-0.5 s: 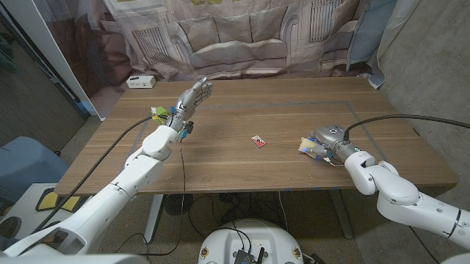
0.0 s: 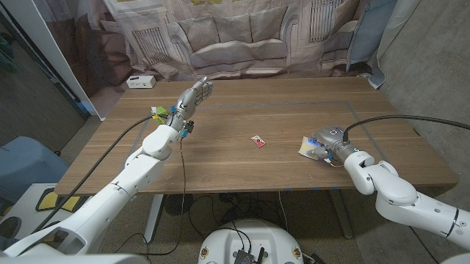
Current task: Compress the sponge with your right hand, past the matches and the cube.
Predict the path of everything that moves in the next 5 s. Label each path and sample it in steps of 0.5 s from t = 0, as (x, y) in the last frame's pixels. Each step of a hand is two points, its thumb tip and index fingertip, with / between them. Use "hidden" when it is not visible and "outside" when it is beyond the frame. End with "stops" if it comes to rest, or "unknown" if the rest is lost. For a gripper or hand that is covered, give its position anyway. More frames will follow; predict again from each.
right robot hand: (308, 153)/(309, 139) (306, 149)/(310, 136) (304, 146)/(310, 133) (303, 141)/(310, 128) (301, 135)/(309, 120) (299, 129)/(308, 112) (297, 121)/(307, 105) (294, 113)/(305, 99) (291, 106)/(299, 94) (288, 101)/(293, 89) (288, 97)/(291, 86)

